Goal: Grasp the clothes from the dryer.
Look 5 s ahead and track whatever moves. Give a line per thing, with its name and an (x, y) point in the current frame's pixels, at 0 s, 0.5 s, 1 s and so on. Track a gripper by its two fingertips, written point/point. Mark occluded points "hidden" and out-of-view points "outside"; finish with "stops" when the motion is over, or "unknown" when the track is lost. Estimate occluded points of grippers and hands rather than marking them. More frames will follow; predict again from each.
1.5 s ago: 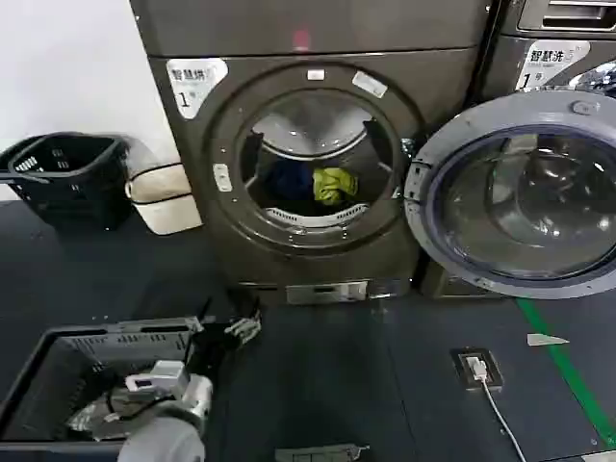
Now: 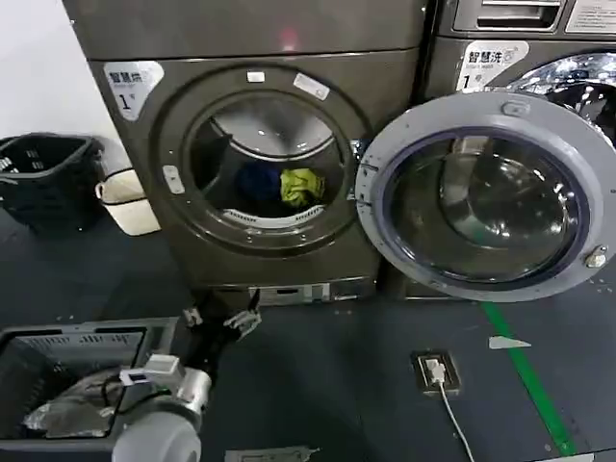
dark blue garment: (258, 182) (243, 182) (232, 182) (232, 187) (229, 197) (230, 205) (228, 217) (228, 229) (221, 243) (218, 264) (218, 262)
robot's left gripper: (225, 299)/(261, 301) (226, 300)/(263, 302) (229, 293)/(266, 295) (219, 288)/(256, 290) (210, 290)/(247, 291) (209, 286)/(247, 287) (209, 284)/(246, 285) (210, 285)/(247, 285) (211, 284)/(248, 285) (212, 279)/(249, 280) (225, 243)/(257, 243)

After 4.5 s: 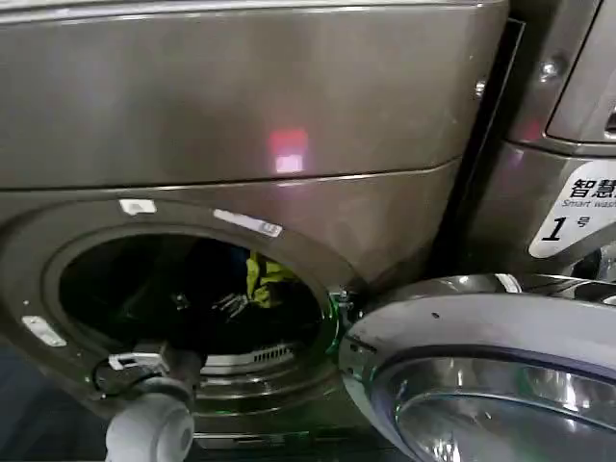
dark blue garment: (218, 264) (218, 262) (218, 262) (216, 262) (214, 262) (211, 263) (210, 263) (212, 263) (214, 261) (217, 269) (213, 277)
robot's left gripper: (212, 279)/(249, 280) (225, 243)/(257, 243) (231, 210)/(259, 210) (262, 217)/(280, 235) (253, 252)/(256, 277) (224, 264)/(220, 289) (222, 285)/(222, 285) (228, 287)/(228, 287) (250, 256)/(250, 256) (252, 215)/(252, 215) (234, 206)/(234, 206)

